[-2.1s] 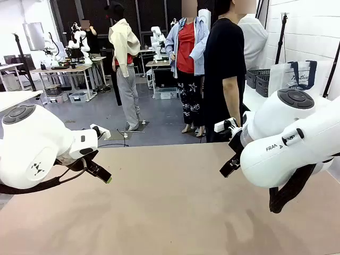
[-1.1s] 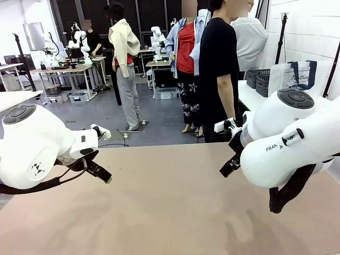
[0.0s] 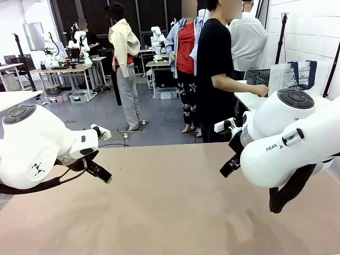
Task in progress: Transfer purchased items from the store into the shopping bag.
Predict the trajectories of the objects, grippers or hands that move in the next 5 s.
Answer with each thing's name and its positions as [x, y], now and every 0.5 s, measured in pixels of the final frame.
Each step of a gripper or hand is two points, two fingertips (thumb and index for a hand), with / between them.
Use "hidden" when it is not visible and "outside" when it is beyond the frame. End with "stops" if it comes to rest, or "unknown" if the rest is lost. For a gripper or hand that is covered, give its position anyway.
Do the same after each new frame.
white tote bag with navy handles: [294, 84] [294, 83] [282, 84] [266, 84] [248, 88] [215, 105] [186, 125] [168, 151] [163, 158] stops
hand on the left: [267, 88]/[268, 92] [271, 81]/[272, 84] [257, 78]/[258, 82] [238, 77]/[241, 81] [219, 78]/[222, 83] [198, 87]/[198, 93] [176, 98]/[176, 105] [156, 118]/[156, 125] [149, 131]/[149, 139] [147, 129]/[146, 136] [151, 124]/[149, 131]
hand on the right: outside outside outside outside [224, 102]/[227, 107] [214, 118]/[217, 127] [204, 135]/[206, 146] [191, 155]/[193, 167] [186, 162]/[189, 173] [205, 135]/[210, 142] [219, 132]/[222, 139]

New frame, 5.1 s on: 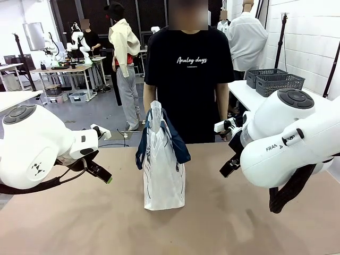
hand on the left: [151, 123]/[149, 130] [157, 122]/[154, 130] [196, 139]/[194, 146] outside outside outside outside [246, 122]/[242, 125] [262, 96]/[265, 100] [268, 87]/[273, 91] [267, 86]/[273, 89]
hand on the right: [222, 133]/[224, 140] [218, 131]/[220, 137] outside outside outside outside outside outside [255, 85]/[260, 90] stops
robot's left gripper: [109, 182]/[93, 171] [109, 182]/[93, 171] [109, 182]/[93, 171] [110, 182]/[93, 171] [123, 177]/[107, 168] [126, 149]/[110, 144] [132, 131]/[116, 129] [132, 132]/[116, 130] [141, 111]/[118, 117] [151, 116]/[128, 124] [152, 116]/[129, 123]
robot's right gripper: [241, 163]/[223, 175] [241, 163]/[223, 175] [241, 163]/[223, 175] [240, 163]/[223, 176] [217, 158]/[201, 170] [218, 134]/[202, 143] [212, 121]/[197, 129] [211, 120]/[195, 127] [204, 109]/[184, 115] [190, 104]/[169, 108] [192, 104]/[171, 108]

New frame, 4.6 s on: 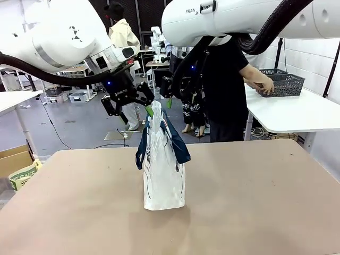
white tote bag with navy handles: [163, 159] [163, 159] [163, 159] [163, 159] [163, 159] [163, 159] [162, 158] [159, 153] [157, 151] stops
gray plastic basket: [279, 85] [282, 79] [284, 78] [279, 90] [266, 107] [253, 121] [254, 136] [260, 149] [266, 163] [268, 167] [268, 167]
brown spiral notebook: hidden hidden hidden hidden [259, 115] [252, 124] [251, 136] [254, 147] [259, 159] [260, 162] [261, 163]
yellow tape measure: hidden hidden hidden hidden hidden hidden hidden [236, 150] [238, 161] [239, 164] [239, 165]
red-handled screwdriver: hidden hidden hidden hidden hidden hidden [233, 134] [234, 142] [236, 153] [236, 156] [236, 156]
small red and white item: hidden hidden hidden hidden hidden hidden hidden [269, 167] [276, 182] [278, 187] [278, 188]
hand on the left: [267, 88]/[273, 91] [267, 86]/[273, 88] [264, 85]/[271, 87] [250, 91]/[257, 97] [231, 99]/[236, 109] [221, 106]/[222, 118] [224, 114]/[223, 128] [226, 124]/[224, 138] [227, 134]/[225, 148] [227, 129]/[224, 142] [245, 141]/[240, 154]
hand on the right: [255, 86]/[260, 91] [254, 83]/[260, 88] [253, 82]/[258, 86] [251, 83]/[254, 88] [244, 91]/[248, 97] [237, 100]/[239, 108] [240, 109]/[239, 118] [243, 118]/[239, 127] [246, 128]/[240, 137] [249, 113]/[250, 122] [253, 150]/[272, 159]
robot's left gripper: [151, 116]/[128, 124] [152, 116]/[129, 123] [152, 117]/[128, 125] [152, 120]/[129, 128] [153, 125]/[130, 134] [153, 130]/[135, 136] [147, 135]/[141, 137] [130, 134]/[130, 134] [118, 139]/[118, 139] [108, 143]/[108, 143] [110, 142]/[110, 142]
robot's right gripper: [189, 103]/[168, 107] [192, 104]/[171, 107] [187, 102]/[165, 105] [178, 109]/[156, 111] [178, 114]/[156, 116] [173, 122]/[158, 124] [168, 132]/[164, 133] [181, 130]/[181, 130] [193, 130]/[193, 130] [199, 131]/[199, 131] [200, 132]/[200, 132]

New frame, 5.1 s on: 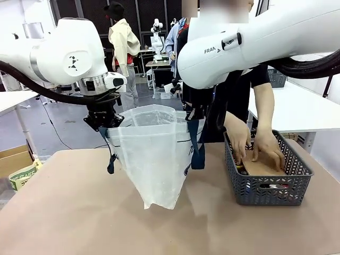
brown spiral notebook: [261, 163] [265, 159] [286, 146] [283, 157] [274, 165] [268, 168] [269, 145] [254, 99] [213, 90] [169, 84] [154, 95]
white marker with blue cap: [248, 181] [248, 181] [249, 178] [250, 166] [235, 127] [229, 112] [227, 110] hidden hidden hidden hidden
black stapler: hidden hidden [248, 174] [246, 167] [232, 135] [226, 122] [224, 119] hidden hidden [149, 104] hidden
hand on the left: [249, 145]/[244, 158] [248, 159]/[239, 170] [259, 170]/[245, 174] [256, 163]/[247, 169] [236, 127]/[230, 135] [228, 112]/[223, 122] [225, 109]/[221, 119] outside [181, 88]/[180, 97] [162, 98]/[155, 105] [148, 98]/[141, 105]
hand on the right: [254, 160]/[277, 169] [261, 154]/[282, 155] [286, 125]/[296, 133] [286, 148]/[296, 156] [280, 164]/[288, 173] [272, 169]/[283, 177] [274, 138]/[282, 145] [264, 96]/[264, 102] [226, 90]/[222, 96] [185, 87]/[181, 95] [169, 93]/[169, 104]
robot's left gripper: [111, 142]/[110, 142] [109, 142]/[109, 142] [109, 142]/[109, 142] [109, 142]/[109, 142] [109, 142]/[109, 142] [109, 142]/[109, 142] [112, 144]/[112, 144] [117, 145]/[117, 145] stops

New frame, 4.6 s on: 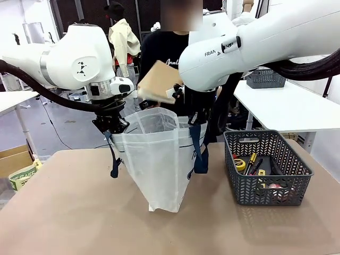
brown spiral notebook: [160, 82] [152, 99] [144, 115] [158, 163] [160, 173] [162, 174] [163, 175] stops
white marker with blue cap: hidden hidden hidden [143, 74] [154, 99] hidden hidden hidden hidden hidden hidden
black stapler: [149, 104] hidden hidden [142, 80] [149, 104] [149, 130] [147, 155] [144, 180] stops
yellow tape measure: [239, 165] [239, 165] [239, 165] [239, 165] [239, 165] [239, 165] [239, 165] [239, 165] [241, 166] hidden [245, 142]
yellow and black utility knife: [252, 161] [252, 161] [252, 161] [252, 161] [252, 161] [252, 161] [252, 161] [252, 161] [253, 164] [256, 163] [259, 151]
yellow box cutter: [262, 179] [262, 179] [262, 179] [262, 179] [262, 179] [262, 179] [262, 179] [262, 179] [262, 176] [261, 168] [263, 155]
black and red pen: [256, 168] [256, 168] [256, 168] [256, 168] [256, 168] [256, 168] [256, 168] [256, 168] [256, 168] hidden [267, 154]
hand on the left: [158, 101]/[149, 107] [146, 97]/[139, 105] [134, 94]/[129, 102] [145, 73]/[145, 89] [159, 93]/[145, 107] [184, 104]/[171, 117] [212, 111]/[204, 122] [240, 117]/[237, 126] [248, 165]/[240, 169] [249, 164]/[242, 168] [250, 150]/[245, 157]
hand on the right: [177, 86]/[173, 95] [167, 95]/[167, 106] [158, 105]/[161, 118] [172, 87]/[173, 99] outside outside outside [244, 162]/[255, 174] [253, 165]/[260, 175] [254, 164]/[263, 171] [259, 156]/[268, 162]

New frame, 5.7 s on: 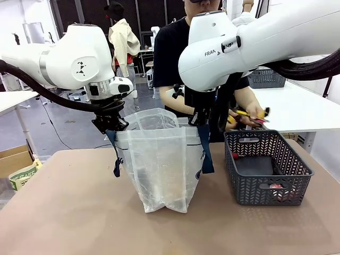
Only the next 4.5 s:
yellow tape measure: [231, 120] [168, 85] [163, 132] [169, 178] [170, 186] stops
yellow and black utility knife: [248, 116] hidden hidden [156, 93] [148, 102] hidden hidden hidden hidden hidden
yellow box cutter: [259, 115] hidden hidden [158, 104] [156, 113] hidden hidden hidden hidden hidden
black and red pen: [255, 119] hidden hidden [153, 110] [150, 118] hidden hidden hidden hidden hidden
slim black tool: [277, 169] [277, 169] [277, 169] [277, 169] [277, 169] [277, 169] [277, 169] [280, 166] [284, 162] hidden
hand on the left: [235, 115]/[233, 126] [171, 85]/[168, 99] [163, 96]/[155, 104] [159, 87]/[153, 99] [168, 90]/[162, 101] [202, 104]/[201, 113] [244, 134]/[236, 140] [250, 157]/[240, 161] [251, 158]/[243, 163] [257, 154]/[251, 160]
hand on the right: [252, 116]/[259, 120] outside outside [152, 104]/[160, 117] [158, 92]/[163, 104] [208, 104]/[209, 111] [262, 162]/[276, 169] [268, 167]/[281, 172] [275, 167]/[288, 171] [267, 177]/[280, 182]
robot's right gripper: [201, 137]/[201, 137] [201, 137]/[201, 137] [201, 137]/[201, 137] [201, 137]/[201, 137] [205, 134]/[204, 134] stops

